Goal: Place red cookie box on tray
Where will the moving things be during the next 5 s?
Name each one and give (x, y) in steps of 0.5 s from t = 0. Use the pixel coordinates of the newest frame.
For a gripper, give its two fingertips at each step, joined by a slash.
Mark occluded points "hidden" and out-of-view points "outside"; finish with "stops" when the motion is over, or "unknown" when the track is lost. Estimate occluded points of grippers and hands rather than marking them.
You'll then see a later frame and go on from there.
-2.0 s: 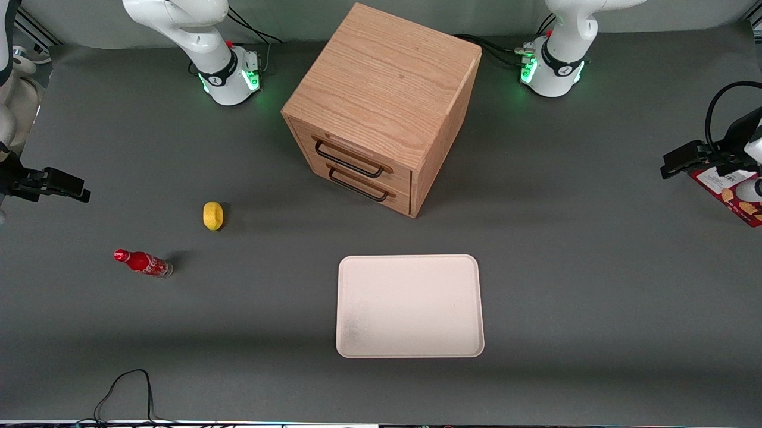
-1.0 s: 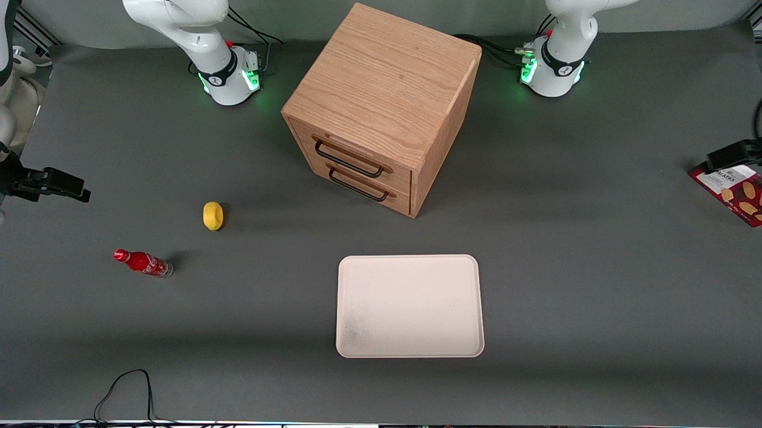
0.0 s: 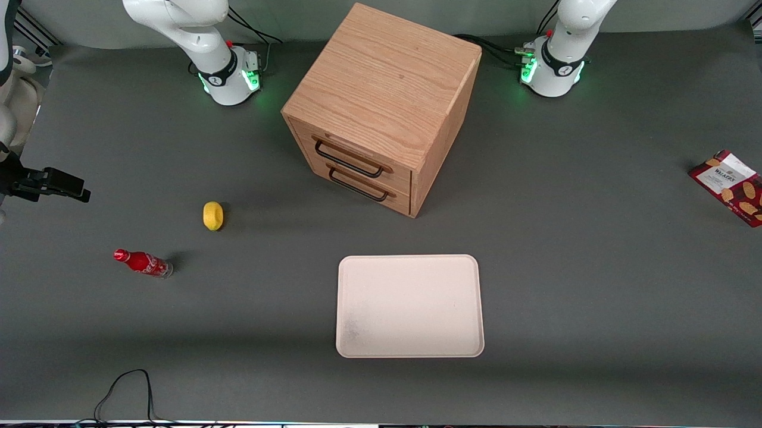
gripper: outside outside outside outside (750, 188)/outside (742, 192)/(756, 172) (747, 191)/(753, 181) (753, 187)/(753, 186) outside outside outside

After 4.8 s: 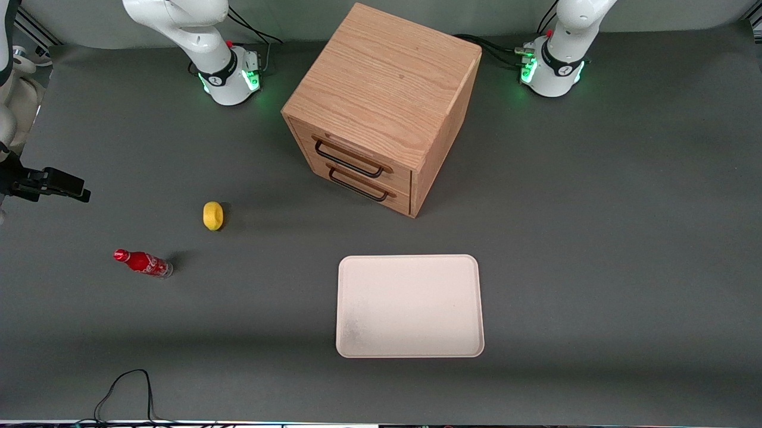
red cookie box: hidden hidden (654, 229) (553, 231) (502, 238) (488, 266) (474, 296) (472, 302) stops
gripper: outside outside (659, 229)/(660, 229) (555, 230)/(556, 230) (502, 237)/(503, 237) (485, 281)/(486, 281) (471, 298)/(472, 298) (471, 302)/(471, 302) (461, 304)/(480, 302) (472, 296)/(511, 289) (509, 235)/(558, 225)

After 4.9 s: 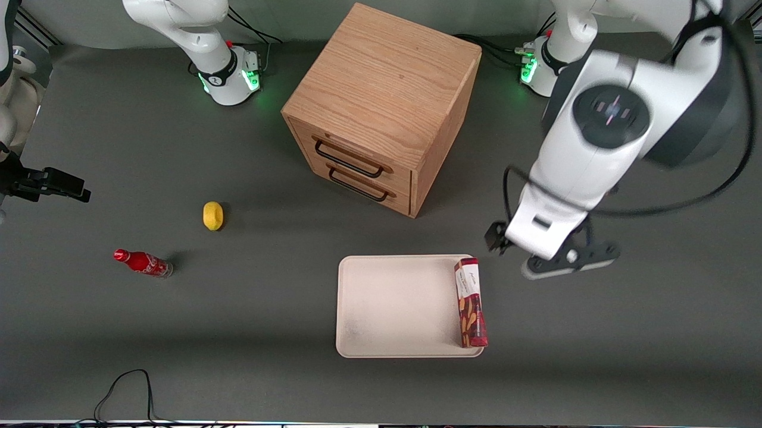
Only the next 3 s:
gripper: (500, 251)/(547, 242) (548, 205)/(600, 195) (618, 189)/(669, 182) (645, 185)/(696, 179) (649, 191)/(697, 186) (648, 188)/(697, 183) (649, 184)/(698, 181)

